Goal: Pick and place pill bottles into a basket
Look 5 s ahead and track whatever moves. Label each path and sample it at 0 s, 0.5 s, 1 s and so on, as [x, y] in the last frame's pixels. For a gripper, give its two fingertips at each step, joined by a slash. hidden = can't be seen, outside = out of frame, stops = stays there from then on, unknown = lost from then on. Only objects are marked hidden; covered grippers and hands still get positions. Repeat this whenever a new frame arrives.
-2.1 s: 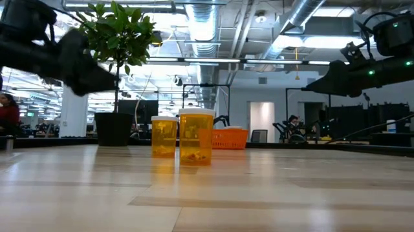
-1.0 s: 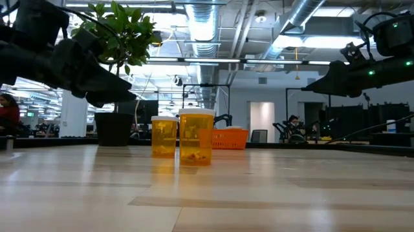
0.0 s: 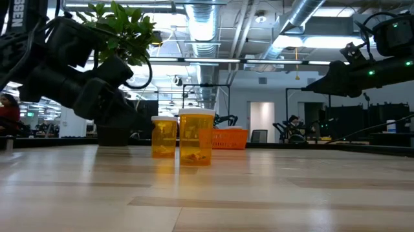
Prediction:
small amber pill bottle: [164, 137] [165, 137] [165, 137] [165, 137] [165, 137] [167, 134] [172, 128] [181, 121] [195, 111] [207, 104] [208, 99]
robot's left gripper: [157, 129]/[154, 128] [171, 131]/[168, 133] [172, 130]/[171, 132] [173, 129]/[172, 130] [173, 129]/[172, 130] [174, 128]/[173, 129] [177, 123]/[178, 124] [183, 115]/[186, 115] [197, 108]/[201, 107] [211, 100]/[217, 99] [211, 97]/[216, 96]

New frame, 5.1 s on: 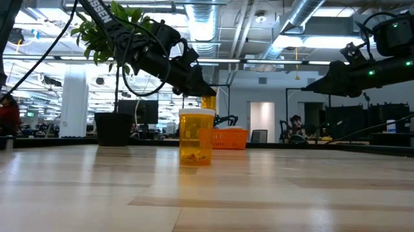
small amber pill bottle: [208, 99] [210, 96] [212, 87] [213, 79] [215, 70] [220, 94] [220, 109] [220, 115] [219, 117] [217, 117] [215, 116]
robot's left gripper: [211, 96]/[215, 95] [212, 94]/[216, 92] [210, 93]/[214, 92] [214, 82]/[219, 81] [216, 67]/[221, 65] [225, 90]/[229, 89] [220, 107]/[225, 106] [221, 115]/[226, 114] [221, 117]/[225, 117] [214, 106]/[220, 106] [213, 113]/[218, 113]

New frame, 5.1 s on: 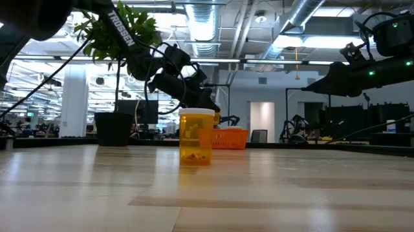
small amber pill bottle: [214, 116] [213, 117] [211, 117] [209, 117] [209, 118] [212, 121] [215, 128] [214, 130] [214, 133] stops
robot's left gripper: [214, 111]/[219, 111] [212, 113]/[217, 114] [212, 113]/[217, 114] [208, 116]/[213, 116] [210, 116]/[215, 115] [213, 122]/[219, 123] [216, 122]/[221, 122] [214, 123]/[220, 123] [214, 123]/[220, 123] [212, 123]/[219, 124] [213, 110]/[218, 109]

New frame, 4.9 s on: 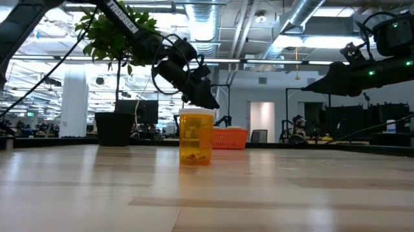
robot's left gripper: [213, 109]/[219, 108] [216, 100]/[218, 95] [202, 65]/[202, 57] [169, 111]/[161, 104] [178, 138]/[166, 133] [182, 133]/[168, 125] [191, 123]/[177, 117] [196, 124]/[182, 119] [195, 122]/[180, 116] [204, 119]/[188, 113] [204, 118]/[189, 112]

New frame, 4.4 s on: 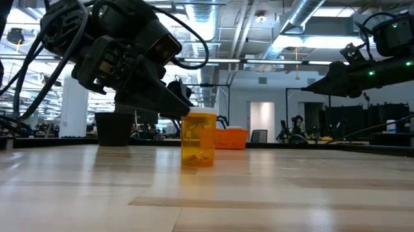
large amber pill bottle: [199, 137] [199, 137] [199, 137] [199, 137] [202, 136] [210, 127] [216, 112] [213, 107] [210, 102] [209, 105] [215, 118]
robot's left gripper: [202, 119]/[187, 112] [204, 118]/[189, 112] [203, 120]/[188, 114] [202, 119]/[189, 115] [203, 119]/[190, 115] [211, 114]/[203, 109] [214, 99]/[216, 96] [215, 91]/[220, 89] [206, 97]/[212, 95] [203, 97]/[208, 95] [214, 111]/[220, 110]

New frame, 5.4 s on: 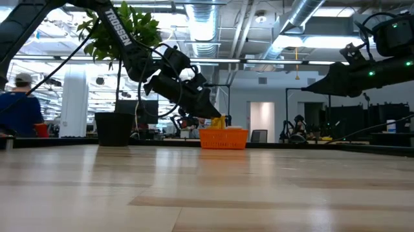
large amber pill bottle: [218, 125] [218, 125] [218, 126] [216, 128] [216, 129] [215, 129] [214, 129] [214, 131] [213, 133] stops
robot's left gripper: [214, 118]/[219, 117] [214, 117]/[220, 117] [214, 120]/[219, 119] [213, 121]/[219, 120] [213, 121]/[218, 121] [212, 122]/[217, 121] [213, 121]/[218, 121] [212, 124]/[217, 124] [210, 125]/[217, 125] [209, 126]/[216, 127] [206, 84]/[213, 76]

